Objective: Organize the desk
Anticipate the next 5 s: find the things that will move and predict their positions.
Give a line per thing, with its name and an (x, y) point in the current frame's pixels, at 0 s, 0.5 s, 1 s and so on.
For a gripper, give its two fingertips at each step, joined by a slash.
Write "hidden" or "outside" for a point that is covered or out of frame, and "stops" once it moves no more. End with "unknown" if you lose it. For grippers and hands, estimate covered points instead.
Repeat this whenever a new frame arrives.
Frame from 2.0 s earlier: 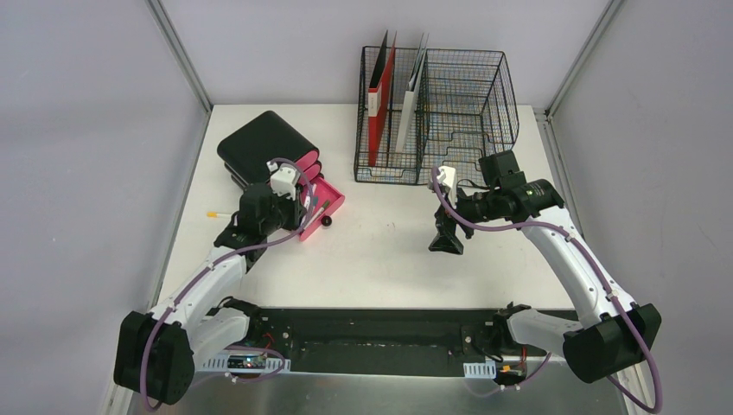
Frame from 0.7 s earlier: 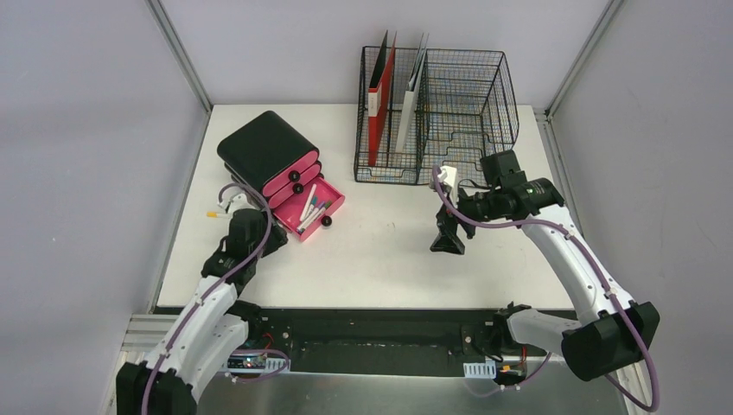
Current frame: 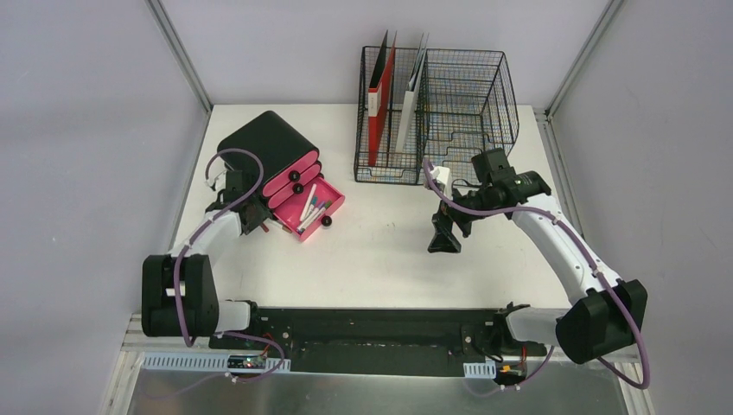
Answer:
red-capped marker: (257, 219) (257, 219) (257, 221) (257, 225) (260, 230) (274, 236) (291, 239) (307, 245) (338, 242) (384, 239) (395, 233)
robot's left gripper: (255, 223)/(262, 217) (256, 226)/(262, 221) (258, 227)/(261, 225) (255, 229)/(256, 228) (264, 234)/(265, 233) (285, 245)/(286, 245) (294, 249)/(295, 249) (307, 258)/(308, 257) (337, 257)/(338, 257) (381, 253)/(382, 254) (396, 242)/(397, 243)
robot's right gripper: (429, 249)/(434, 223) (428, 249)/(434, 224) (428, 249)/(434, 224) (428, 249)/(434, 224) (425, 252)/(429, 227) (422, 252)/(423, 229) (416, 249)/(415, 228) (410, 248)/(408, 231) (401, 241)/(400, 227) (394, 227)/(400, 219) (390, 223)/(391, 222)

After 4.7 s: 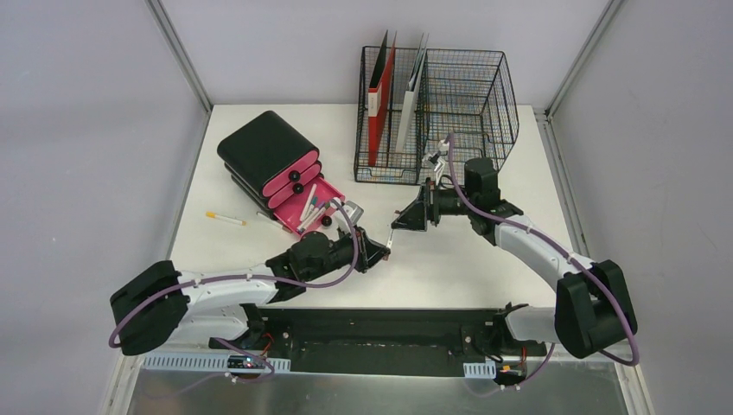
robot's left gripper: (387, 248)/(388, 249) (397, 241)/(397, 242) (366, 231)/(388, 248) (306, 218)/(334, 225) (262, 224)/(293, 221) (224, 241)/(253, 225) (217, 248)/(243, 229) (217, 249)/(243, 230) (218, 249)/(245, 231) (233, 244)/(261, 230) (256, 240)/(285, 229)
robot's right gripper: (392, 225)/(397, 218) (391, 222)/(391, 221) (392, 231)/(392, 230) (378, 243)/(378, 241) (343, 219)/(342, 216) (317, 210)/(316, 208) (303, 208)/(300, 205) (307, 217)/(294, 203) (317, 233)/(304, 212) (359, 265)/(348, 239) (411, 247)/(409, 220)

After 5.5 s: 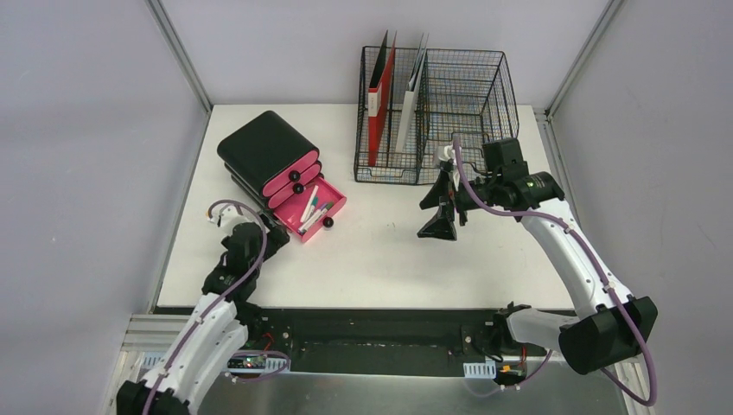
brown-capped marker: (274, 222) (274, 222) (274, 222) (275, 223) (274, 227) (269, 235) (285, 209) (299, 199) (306, 193) (309, 196) (310, 198)
robot's left gripper: (261, 243)/(281, 228) (268, 242)/(275, 231) (266, 236)/(275, 221) (268, 233)/(277, 217) (273, 225)/(273, 225) (266, 233)/(267, 233) (283, 212)/(283, 212) (300, 200)/(300, 200) (306, 192)/(308, 193) (297, 191)/(308, 193) (275, 197)/(297, 197)

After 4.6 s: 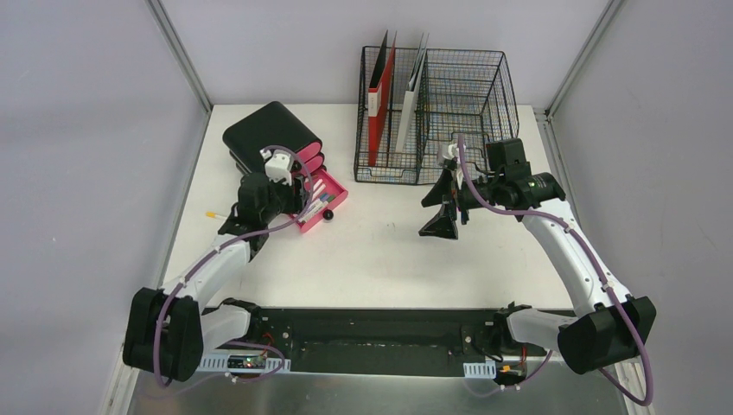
yellow-capped marker: (226, 218) (226, 218) hidden hidden (226, 218) (226, 218) (228, 222) (232, 230) (249, 235) (275, 224) (309, 216)
robot's left gripper: (292, 189)/(308, 192) (266, 204)/(287, 200) (245, 229)/(259, 214) (232, 241)/(246, 220) (232, 232)/(243, 211) (236, 225)/(239, 221) (237, 224)/(238, 223) (245, 240)/(246, 238) (261, 246)/(262, 244) (284, 236)/(284, 235) (306, 230)/(307, 230)

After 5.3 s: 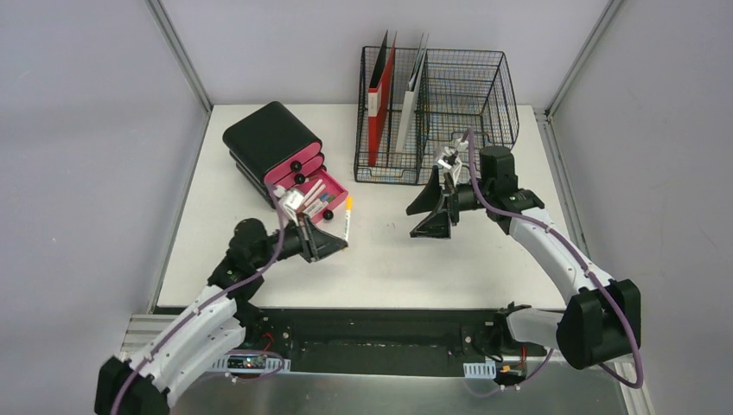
yellow-capped marker: (348, 221) (395, 212) (402, 211) (408, 210) hidden hidden hidden hidden (312, 206) (312, 206) hidden
robot's left gripper: (345, 241)/(346, 241) (390, 231)/(391, 232) (405, 226)/(406, 227) (396, 222)/(406, 230) (319, 209)/(347, 223) (260, 199)/(297, 202) (212, 203)/(255, 203) (182, 214)/(222, 199) (190, 211)/(227, 196) (235, 204)/(264, 196) (300, 208)/(322, 206)
robot's right gripper: (410, 233)/(407, 213) (403, 221)/(404, 206) (397, 214)/(398, 207) (396, 216)/(396, 215) (399, 224)/(399, 222) (367, 228)/(366, 225) (339, 216)/(338, 214) (319, 198)/(317, 196) (318, 206)/(304, 180) (365, 226)/(358, 195) (426, 236)/(425, 209)

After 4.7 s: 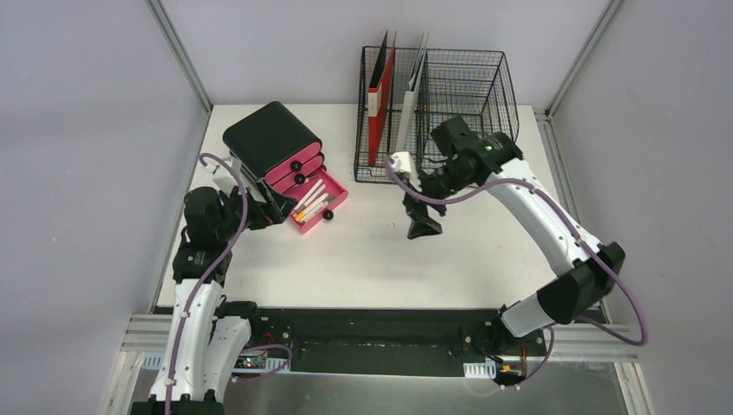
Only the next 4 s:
pink bottom drawer: (312, 201) (312, 201) (312, 201) (310, 200) (300, 189) (290, 179) (285, 175) stops
robot's left gripper: (272, 204)/(295, 198) (333, 222)/(356, 227) (363, 223)/(363, 223) (338, 218)/(338, 218) (302, 188)/(318, 196) (298, 181)/(319, 191) (311, 197)/(312, 197) (298, 192)/(306, 195) (307, 182)/(327, 189)
robot's right gripper: (408, 237)/(405, 207) (436, 232)/(436, 208) (437, 232)/(437, 207) (437, 232)/(437, 207) (437, 232)/(437, 207) (437, 232)/(437, 207) (438, 232)/(438, 206) stops

